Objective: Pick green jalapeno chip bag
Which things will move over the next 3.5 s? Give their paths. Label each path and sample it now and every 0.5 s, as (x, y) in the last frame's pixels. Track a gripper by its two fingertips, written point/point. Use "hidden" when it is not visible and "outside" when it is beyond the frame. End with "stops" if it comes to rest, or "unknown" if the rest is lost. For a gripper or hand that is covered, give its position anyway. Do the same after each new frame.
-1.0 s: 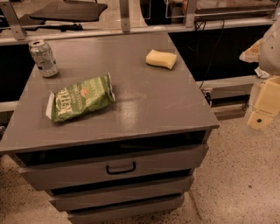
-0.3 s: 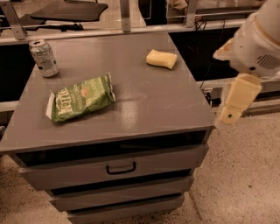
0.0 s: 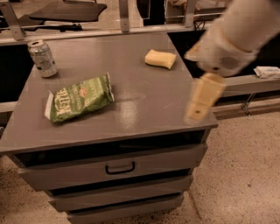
green jalapeno chip bag: (81, 98) (81, 98) (81, 98) (81, 98) (80, 98) (82, 92) (86, 83) (91, 74)
robot gripper: (192, 122)/(185, 56) (145, 117)/(144, 56) (112, 114)/(115, 56) (91, 113)/(97, 59) (82, 113)/(89, 68) (82, 101)/(85, 82) (85, 85)/(87, 74) (88, 72)/(91, 64)

